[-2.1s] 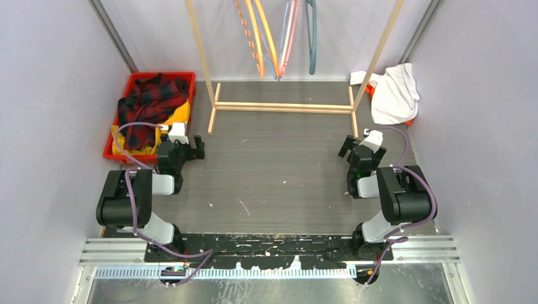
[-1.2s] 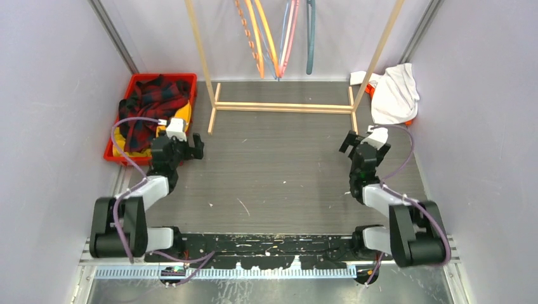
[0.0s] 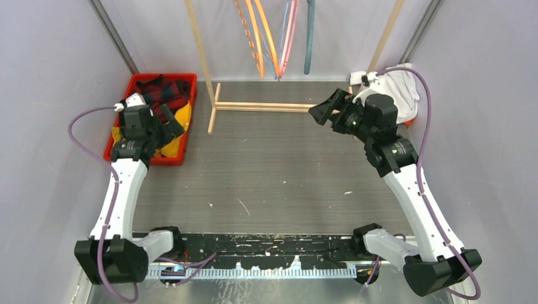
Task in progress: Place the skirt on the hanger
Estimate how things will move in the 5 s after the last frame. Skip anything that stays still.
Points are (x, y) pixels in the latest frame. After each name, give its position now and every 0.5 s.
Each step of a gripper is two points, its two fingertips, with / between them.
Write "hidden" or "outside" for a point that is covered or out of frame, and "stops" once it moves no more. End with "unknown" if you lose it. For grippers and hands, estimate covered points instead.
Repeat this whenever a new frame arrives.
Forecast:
yellow pleated skirt: (153, 133) (153, 133) (153, 133) (156, 131) (165, 127) (204, 149) (252, 179) (282, 198) (278, 199) stops
red and black plaid garment: (151, 105) (151, 105) (151, 105) (152, 105) (153, 104) (155, 109) (156, 114) stops
robot's left gripper: (160, 142)/(181, 127) (152, 140)/(172, 126) (162, 140)/(170, 135) (165, 133)/(166, 133) (164, 106)/(165, 106) (213, 98)/(214, 98) (276, 144)/(276, 144) (233, 175)/(233, 175) (233, 174)/(233, 174) (235, 173)/(236, 173) (239, 170)/(239, 170)
robot's right gripper: (312, 110)/(330, 116) (310, 130)/(328, 136) (307, 134)/(325, 140) (305, 135)/(322, 140) (304, 136)/(321, 141) (305, 130)/(323, 136) (309, 144)/(324, 148) (306, 167)/(321, 170) (309, 169)/(327, 171) (301, 179)/(320, 176) (290, 182)/(309, 172)

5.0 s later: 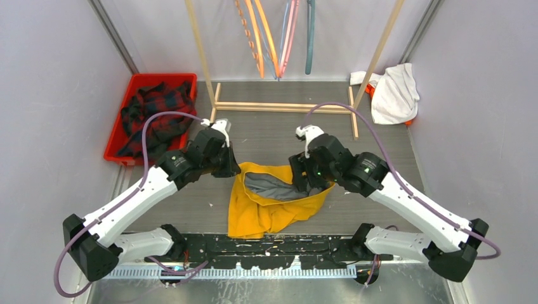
yellow pleated skirt: (274, 200) (274, 200) (275, 197) (276, 195) (278, 193) (278, 188) (273, 171) (264, 154) (270, 170) stops
robot's left gripper: (238, 170)/(239, 170) (242, 170)/(242, 170) (242, 171)/(243, 171) (242, 178)/(258, 181) (247, 190)/(274, 200) (249, 201)/(260, 203) (238, 158)/(239, 158) (231, 135)/(231, 135) (238, 157)/(238, 157) (241, 206)/(244, 207) (238, 195)/(239, 195)
robot's right gripper: (294, 182)/(313, 172) (268, 180)/(283, 168) (273, 159)/(274, 158) (274, 149)/(275, 149) (272, 148)/(272, 148) (274, 147)/(275, 147) (287, 134)/(287, 134) (301, 124)/(302, 124) (305, 159)/(306, 158) (305, 192)/(305, 192) (301, 179)/(302, 179)

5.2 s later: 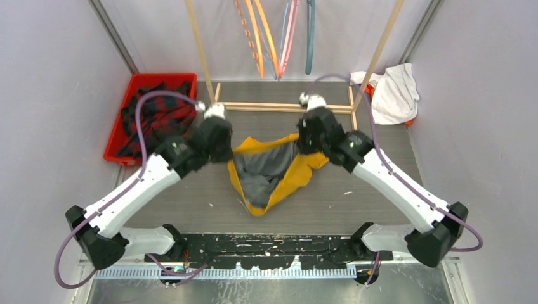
yellow pleated skirt: (271, 170) (270, 165) (268, 160) stops
teal plastic hanger: (310, 35) (312, 35) (314, 35) (314, 35) (314, 35) (317, 34) (322, 33) (320, 32) (315, 30) stops
robot's left gripper: (231, 153)/(231, 153) (228, 93)/(228, 93) (220, 193)/(221, 193) (213, 190)/(235, 188) (213, 184)/(238, 183) (214, 188)/(239, 188) stops
robot's right gripper: (300, 144)/(300, 144) (311, 84)/(311, 84) (300, 188)/(311, 186) (288, 155)/(310, 153) (322, 28)/(345, 32) (312, 33)/(329, 35) (321, 25)/(324, 26) (316, 37)/(333, 40) (297, 41)/(313, 40) (271, 34)/(287, 35) (283, 32)/(300, 33)

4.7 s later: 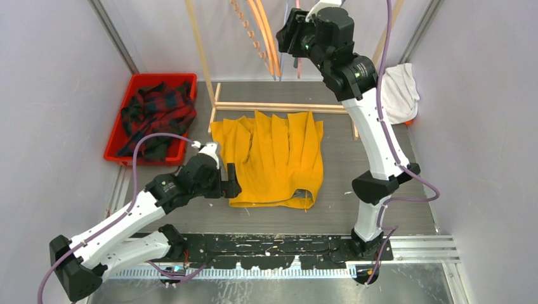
pink plastic hanger: (299, 37) (288, 36) (287, 36) (303, 37) (310, 37) (311, 38) (325, 71) (326, 120) (331, 166) (335, 178) (333, 193)
teal plastic hanger: (308, 32) (316, 33) hidden hidden (324, 33) (324, 33) (332, 32) (338, 28) (341, 21) stops
light blue wire hanger: (283, 38) (281, 38) (281, 38) (285, 38) (286, 38) (294, 37) (291, 36) (288, 37) (284, 38) (299, 37) (298, 36)
robot's left gripper: (217, 189)/(240, 189) (217, 189)/(240, 189) (217, 189)/(240, 189) (216, 189)/(240, 189) (216, 189)/(240, 189) (217, 188)/(241, 188) (217, 188)/(241, 189) (222, 196)/(247, 199) (230, 196)/(254, 206) (230, 192)/(243, 198) (237, 181)/(237, 182)
robot's right gripper: (277, 35)/(294, 36) (285, 32)/(302, 33) (285, 29)/(301, 30) (295, 32)/(304, 33) (311, 32)/(312, 32) (312, 31)/(314, 31) (334, 77)/(336, 77) (335, 136)/(337, 136) (344, 178)/(346, 178) (348, 188)/(350, 187) (347, 201)/(349, 200)

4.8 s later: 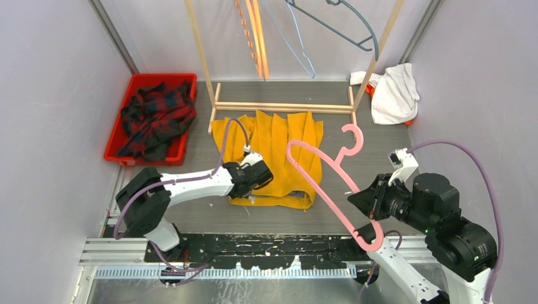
yellow pleated skirt: (270, 158) (275, 155) (277, 155) (280, 155) (276, 156) (266, 156) (258, 146) (260, 129) (264, 131) (258, 144) (251, 149)
pink plastic hanger: (337, 187) (324, 205) (314, 199) (307, 187) (298, 176) (287, 164) (280, 153) (283, 143) (287, 143) (277, 146) (268, 147)
teal plastic hanger: (341, 21) (343, 23) (343, 25) (343, 26) (343, 27) (341, 28) (340, 29) (339, 30) stops
robot's left gripper: (234, 188)/(235, 189) (255, 161)/(256, 161) (258, 166)/(259, 166) (266, 161)/(267, 161) (284, 155)/(285, 155) (287, 159)/(288, 160) (285, 157)/(290, 159) (267, 146)/(279, 150) (246, 123)/(264, 128) (242, 108)/(264, 107) (228, 118)/(257, 116)
robot's right gripper: (349, 196)/(351, 196) (340, 213)/(342, 213) (330, 206)/(332, 205) (321, 194)/(322, 194) (309, 179)/(311, 179) (283, 174)/(285, 173) (275, 160)/(277, 159) (287, 155)/(288, 154) (300, 158)/(301, 156) (281, 160)/(282, 158) (275, 160)/(277, 158)

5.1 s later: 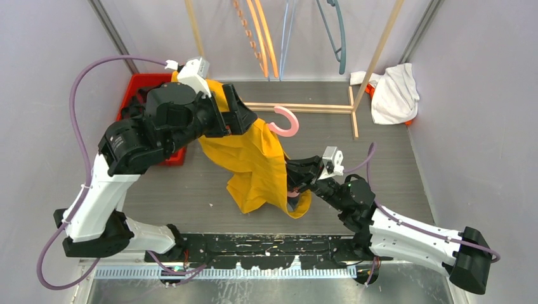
yellow pleated skirt: (249, 149) (248, 149) (258, 136) (257, 133) (250, 137) (260, 123) (267, 110) (247, 115) (235, 119) (235, 127) (235, 137)
pink plastic hanger: (266, 147) (264, 149) (261, 144) (247, 143) (238, 141) (243, 135) (249, 127) (233, 132) (226, 134) (225, 138) (224, 143)
light blue wire hanger: (287, 38) (287, 38) (285, 38) (287, 38) (285, 38) (289, 38) (291, 37) (298, 37) (305, 36) (306, 33) (304, 31)
orange plastic hanger: (266, 36) (265, 36) (264, 36) (265, 36) (267, 35) (272, 34) (276, 32) (280, 31) stops
robot's left gripper: (226, 117)/(256, 115) (232, 112)/(261, 109) (255, 105)/(257, 105) (252, 107)/(254, 107) (250, 115)/(252, 115) (252, 102)/(254, 103) (256, 88)/(258, 89) (235, 94)/(237, 94) (220, 94)/(222, 94) (213, 100)/(214, 99) (212, 111)/(213, 111)
robot's right gripper: (273, 161)/(274, 159) (271, 164)/(272, 162) (270, 161)/(271, 159) (265, 164)/(272, 154) (277, 167)/(284, 160) (277, 193)/(285, 185) (269, 199)/(285, 183) (264, 213)/(280, 194) (246, 208)/(267, 185) (266, 178)/(271, 175) (264, 183)/(264, 182)

